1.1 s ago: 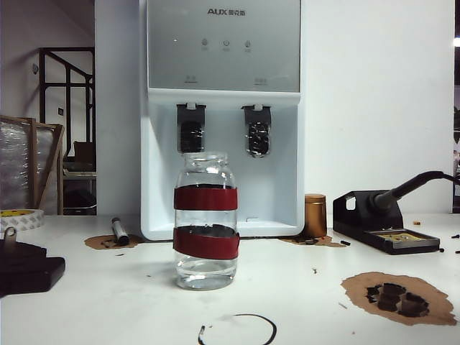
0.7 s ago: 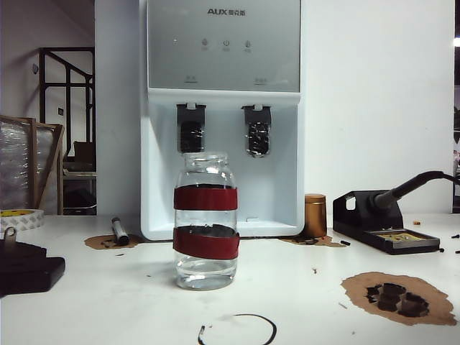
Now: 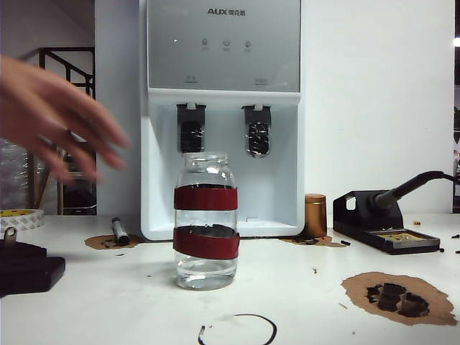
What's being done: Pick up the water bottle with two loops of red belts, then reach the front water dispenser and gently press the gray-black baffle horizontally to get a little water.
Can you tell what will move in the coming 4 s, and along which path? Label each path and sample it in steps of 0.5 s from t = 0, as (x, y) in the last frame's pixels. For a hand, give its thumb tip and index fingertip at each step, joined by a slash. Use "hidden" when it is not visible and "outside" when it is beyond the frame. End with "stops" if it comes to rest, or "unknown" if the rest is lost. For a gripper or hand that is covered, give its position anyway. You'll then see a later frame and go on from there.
clear bottle with two red bands: (206, 221) (206, 221) (192, 195) (149, 190) (148, 214) (145, 220) stops
flat black box: (29, 275) (29, 275) (29, 275) (29, 275) (29, 275) (29, 273) (24, 250) hidden hidden
human hand: (70, 145)/(126, 143) (150, 196)/(200, 175) (168, 194)/(210, 172) (123, 184)/(170, 164) (118, 205)/(168, 179) (93, 203)/(169, 186) (31, 217)/(75, 239) outside outside

